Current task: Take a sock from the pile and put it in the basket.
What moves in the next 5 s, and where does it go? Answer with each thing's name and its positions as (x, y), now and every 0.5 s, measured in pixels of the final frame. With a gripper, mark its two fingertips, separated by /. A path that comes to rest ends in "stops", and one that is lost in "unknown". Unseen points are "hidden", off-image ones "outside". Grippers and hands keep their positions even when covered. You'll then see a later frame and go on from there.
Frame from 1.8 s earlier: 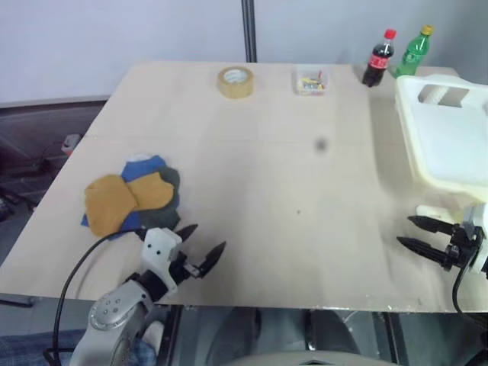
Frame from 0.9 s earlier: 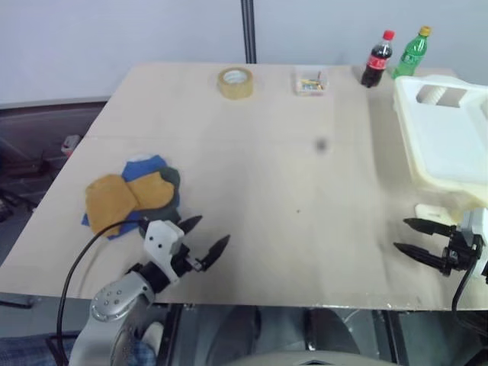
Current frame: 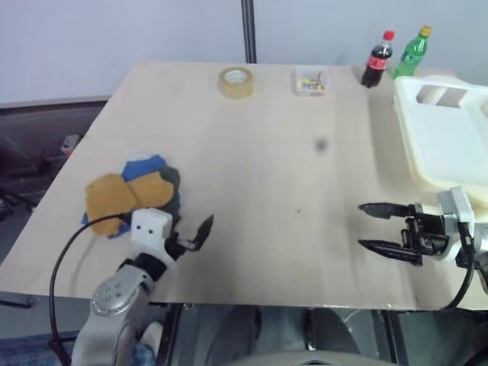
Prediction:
mustard yellow sock: (109, 204) (109, 204) (109, 204) (108, 203) (120, 192) (202, 187) (265, 192) (276, 201) (279, 213) (282, 224) (278, 220)
left gripper: (180, 204)/(214, 214) (99, 220)/(146, 225) (93, 221)/(130, 226) (86, 223)/(115, 228) (128, 205)/(133, 206) (217, 196)/(221, 198) (275, 198)/(288, 205) (277, 199)/(293, 207) (265, 202)/(276, 208) (254, 205)/(258, 208) (245, 204)/(248, 206)
right gripper: (358, 207)/(358, 241) (354, 204)/(355, 236) (355, 203)/(355, 235) (357, 202)/(355, 233) (357, 204)/(355, 235) (356, 201)/(353, 232) (358, 200)/(352, 231) (360, 201)/(353, 232) (360, 202)/(353, 233) (361, 203)/(352, 234) (363, 213)/(357, 244)

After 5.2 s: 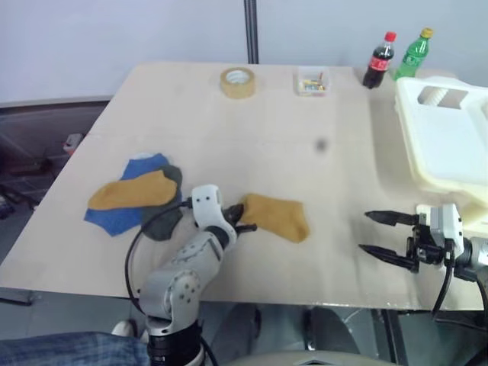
mustard yellow sock: (274, 217) (285, 217) (297, 226) (300, 225) (317, 226) stops
mustard yellow sock: (134, 192) (137, 191) (141, 191) (140, 191) (133, 193) (133, 193) (133, 193) (124, 191) (137, 184) (151, 178) (130, 174)
dark green sock: (162, 203) (165, 202) (168, 202) (166, 202) (161, 204) (161, 204) (160, 204) (154, 200) (161, 196) (167, 193) (150, 190)
blue socks: (134, 196) (137, 195) (141, 194) (140, 195) (133, 197) (133, 197) (133, 197) (126, 194) (124, 194) (122, 194) (116, 191)
left gripper: (241, 204)/(244, 206) (252, 205)/(255, 207) (262, 217)/(265, 219) (271, 210)/(278, 210) (242, 231)/(265, 238) (156, 197)/(185, 195) (139, 195)/(175, 194) (149, 192)/(155, 192) (150, 190)/(155, 190) (150, 187)/(155, 187) (137, 183)/(141, 183)
right gripper: (364, 213)/(358, 245) (384, 217)/(377, 250) (389, 228)/(387, 263) (384, 228)/(383, 264) (370, 226)/(368, 260) (359, 217)/(355, 248) (356, 213)/(353, 244) stops

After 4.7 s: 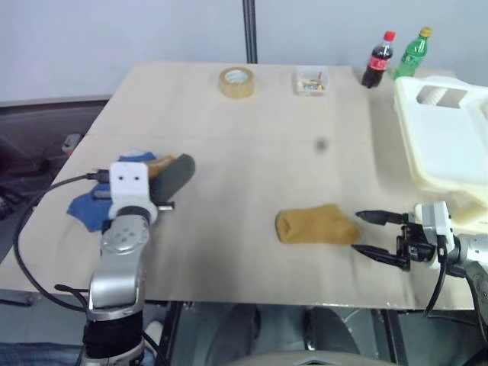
mustard yellow sock: (137, 171) (125, 176) (113, 181) (103, 185) (103, 185) (104, 185) (119, 175) (162, 162) (212, 166) (242, 169) (239, 167)
dark green sock: (158, 186) (145, 192) (132, 198) (121, 203) (121, 203) (121, 203) (121, 203) (121, 203) (121, 203) (120, 203) (112, 205)
blue socks: (117, 191) (116, 191) (115, 191) (114, 191) (114, 191) (114, 191) (116, 190) (117, 190) (116, 190) (114, 191) (106, 194)
left gripper: (137, 181)/(142, 181) (136, 184)/(141, 185) (136, 188)/(140, 188) (135, 189)/(140, 190) (128, 182)/(144, 184) (124, 177)/(145, 179) (143, 163)/(148, 163) (183, 144)/(190, 143) (241, 153)/(256, 148) (243, 160)/(263, 160) (191, 161)/(213, 171)
right gripper: (355, 214)/(351, 246) (355, 215)/(351, 247) (355, 216)/(351, 248) (355, 217)/(351, 249) (355, 217)/(351, 249) (355, 217)/(351, 249) (356, 216)/(351, 248) (357, 215)/(351, 246) (356, 215)/(349, 245) (344, 199)/(334, 224) (302, 172)/(287, 188)

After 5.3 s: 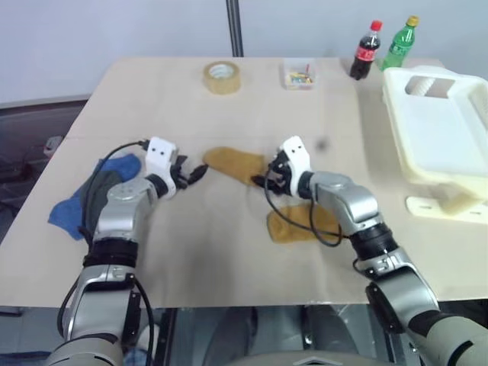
mustard yellow sock: (236, 165) (238, 167) (241, 169) (245, 174) (250, 179) (253, 182) (253, 183) (252, 185) (255, 188) (268, 186) (306, 221)
dark green sock: (104, 207) (102, 208) (100, 209) (101, 209) (102, 208) (104, 208) (106, 209) (109, 210) (108, 210) (108, 210) (114, 208)
left gripper: (187, 156)/(208, 165) (190, 159)/(210, 168) (192, 163)/(211, 172) (198, 163)/(215, 169) (203, 163)/(219, 166) (208, 164)/(223, 168) (213, 169)/(224, 176) (219, 176)/(221, 178) (222, 188)/(224, 191) (230, 189)/(231, 192) (265, 228)/(267, 231)
right gripper: (268, 165)/(251, 178) (272, 170)/(261, 178) (273, 176)/(269, 179) (277, 183)/(274, 186) (282, 189)/(278, 193) (284, 193)/(280, 196) (283, 194)/(279, 197) (281, 194)/(278, 197) (283, 189)/(280, 192) (300, 178)/(297, 181) (339, 211)/(335, 215)

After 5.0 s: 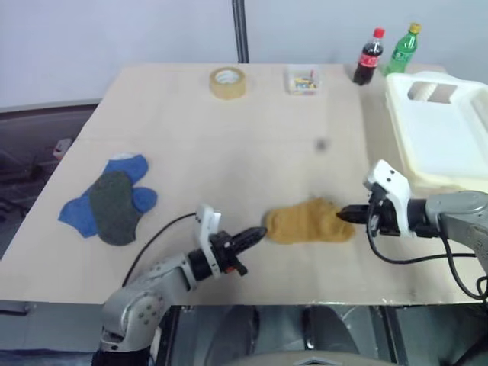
mustard yellow sock: (313, 224) (317, 225) (318, 226) (319, 226) (318, 225) (316, 224) (316, 224) (316, 224) (320, 224) (323, 226) (324, 228)
mustard yellow sock: (306, 221) (319, 222) (320, 224) (321, 225) (318, 224) (316, 223) (316, 223) (316, 223) (319, 222) (321, 223) (323, 225)
left gripper: (265, 228)/(267, 231) (276, 233)/(278, 236) (275, 227)/(277, 230) (277, 231)/(278, 234) (274, 227)/(276, 230) (270, 221)/(276, 226) (265, 211)/(281, 221) (304, 227)/(309, 230) (313, 210)/(319, 214) (320, 206)/(323, 210) (327, 203)/(326, 207)
right gripper: (339, 211)/(335, 215) (356, 211)/(353, 214) (359, 217)/(356, 220) (358, 205)/(352, 212) (341, 197)/(332, 210) (323, 216)/(316, 230) (323, 216)/(316, 230) (316, 214)/(310, 227) (317, 215)/(314, 231) (323, 216)/(317, 231) (329, 216)/(319, 230)

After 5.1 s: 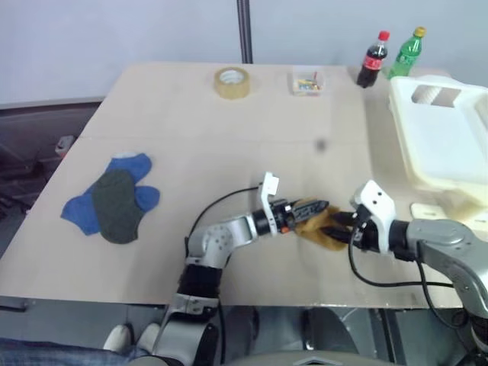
mustard yellow sock: (324, 229) (327, 231) (328, 233) (330, 233) (330, 234) (330, 235) (330, 238) (328, 237) (334, 229) (364, 195) (412, 146)
mustard yellow sock: (323, 225) (327, 227) (328, 230) (331, 230) (330, 231) (330, 233) (330, 236) (328, 235) (334, 227) (364, 192) (412, 144)
left gripper: (329, 203)/(327, 207) (334, 205)/(330, 212) (336, 196)/(325, 214) (353, 197)/(337, 215) (358, 200)/(340, 217) (361, 203)/(342, 219) (360, 204)/(341, 219) (349, 205)/(339, 219) (305, 206)/(316, 230) (304, 205)/(314, 234) (320, 178)/(335, 207)
right gripper: (330, 216)/(319, 230) (350, 209)/(336, 228) (351, 204)/(331, 226) (350, 202)/(329, 222) (348, 208)/(326, 222) (350, 220)/(325, 230) (351, 230)/(329, 239) (332, 237)/(328, 239) (339, 231)/(335, 234) (368, 196)/(364, 198) (419, 148)/(415, 150)

